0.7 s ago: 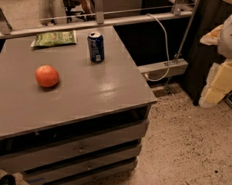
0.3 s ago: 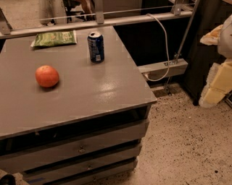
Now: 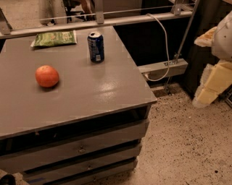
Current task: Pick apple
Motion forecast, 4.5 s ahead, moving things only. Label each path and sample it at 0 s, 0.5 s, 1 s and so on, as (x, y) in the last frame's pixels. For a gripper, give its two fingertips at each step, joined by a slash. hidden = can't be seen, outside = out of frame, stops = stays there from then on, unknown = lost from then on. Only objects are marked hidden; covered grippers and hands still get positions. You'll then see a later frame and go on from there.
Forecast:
red apple: (47, 76) (47, 76) (47, 76) (47, 76) (47, 76) (47, 76) (47, 76) (47, 76) (47, 74) (51, 70)
robot gripper: (196, 104)/(195, 42) (149, 104)/(155, 52) (123, 102)/(133, 55) (106, 99)/(120, 54) (90, 96)/(107, 53) (67, 94)/(85, 56) (47, 92)/(66, 58) (38, 87)/(53, 62) (37, 81)/(46, 64) (41, 77)/(51, 61)

